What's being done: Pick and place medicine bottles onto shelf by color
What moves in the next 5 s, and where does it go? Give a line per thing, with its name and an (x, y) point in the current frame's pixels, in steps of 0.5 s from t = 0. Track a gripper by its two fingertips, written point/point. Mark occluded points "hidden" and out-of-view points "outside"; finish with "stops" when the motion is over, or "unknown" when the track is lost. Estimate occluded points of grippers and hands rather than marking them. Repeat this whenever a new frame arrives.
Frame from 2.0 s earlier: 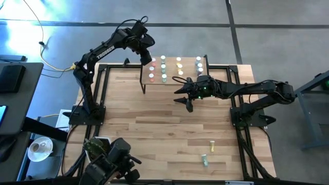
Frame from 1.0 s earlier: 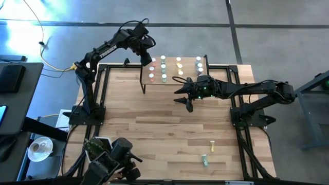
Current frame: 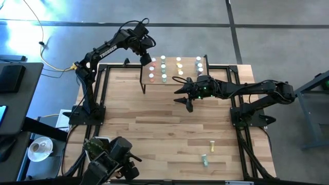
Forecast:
robot's left gripper: (146, 53)/(148, 58) (146, 50)/(149, 56) (144, 47)/(146, 53) (139, 46)/(143, 51) (139, 47)/(144, 51) (138, 48)/(143, 52) (140, 52)/(144, 56) (141, 51)/(146, 56) (140, 53)/(145, 57) stops

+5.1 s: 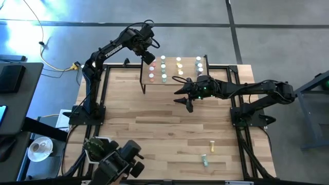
robot's left gripper: (141, 54)/(145, 58) (141, 54)/(145, 57) (140, 53)/(143, 56) (142, 55)/(144, 57) (142, 54)/(144, 56) (140, 54)/(143, 56) (139, 51)/(142, 55) (138, 48)/(142, 52) (150, 50)/(152, 54) (152, 43)/(155, 47) (146, 36)/(151, 40)
robot's right gripper: (174, 100)/(174, 94) (174, 100)/(174, 94) (174, 100)/(174, 94) (174, 100)/(174, 94) (174, 100)/(174, 94) (174, 100)/(174, 94) (174, 100)/(174, 94) (171, 93)/(172, 86) (174, 79)/(176, 73) stops

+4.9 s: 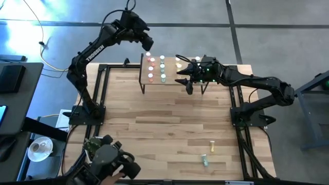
robot's left gripper: (148, 36)/(152, 39) (143, 39)/(149, 42) (145, 46)/(151, 49) (145, 49)/(150, 52) (145, 51)/(151, 54) (145, 53)/(150, 56) (146, 54)/(149, 55) (150, 53)/(152, 55) (153, 53)/(155, 55) stops

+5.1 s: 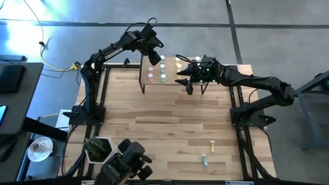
robot's left gripper: (154, 54)/(156, 57) (153, 54)/(156, 58) (153, 53)/(156, 57) (153, 50)/(156, 54) (153, 48)/(156, 53) (160, 60)/(162, 65) (162, 77)/(164, 83) (163, 97)/(163, 104) (164, 108)/(164, 114) (164, 110)/(163, 116) (163, 120)/(162, 126)
robot's right gripper: (175, 80)/(177, 74) (175, 80)/(177, 74) (175, 80)/(177, 74) (175, 80)/(177, 74) (176, 80)/(177, 73) (184, 81)/(186, 75) (185, 92)/(187, 86) (188, 104)/(191, 99) (193, 120)/(196, 116) (197, 132)/(199, 128) (198, 140)/(199, 135)

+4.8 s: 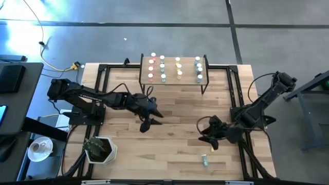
green medicine bottle: (205, 160) (205, 160) (205, 160) hidden hidden hidden hidden hidden (204, 159) (195, 153) (184, 147)
robot's right gripper: (198, 139)/(200, 134) (202, 139)/(204, 133) (206, 151)/(209, 146) (202, 160)/(206, 156) (205, 165)/(209, 161) (204, 164)/(209, 161) (205, 166)/(210, 163) (206, 165)/(209, 162) (206, 164)/(208, 162) (197, 159)/(198, 157) (184, 153)/(185, 150)

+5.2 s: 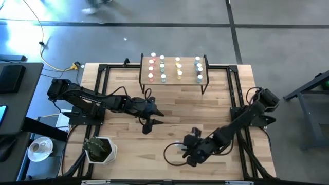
green medicine bottle: (180, 145) (186, 124) (191, 110) (184, 113) (176, 115) (174, 115) (172, 115) stops
robot's left gripper: (164, 116)/(164, 123) (165, 116)/(164, 123) (166, 115)/(165, 122) (166, 115)/(165, 122) (168, 110)/(168, 118) (169, 109)/(169, 117) (169, 108)/(169, 116) (170, 109)/(170, 117) (171, 108)/(171, 115) (172, 111)/(172, 116) (172, 112)/(172, 115)
robot's right gripper: (182, 150)/(182, 147) (186, 126)/(187, 123) (190, 112)/(191, 109) (181, 117)/(181, 114) (174, 117)/(174, 114) (171, 116)/(171, 112) (168, 118)/(168, 114) stops

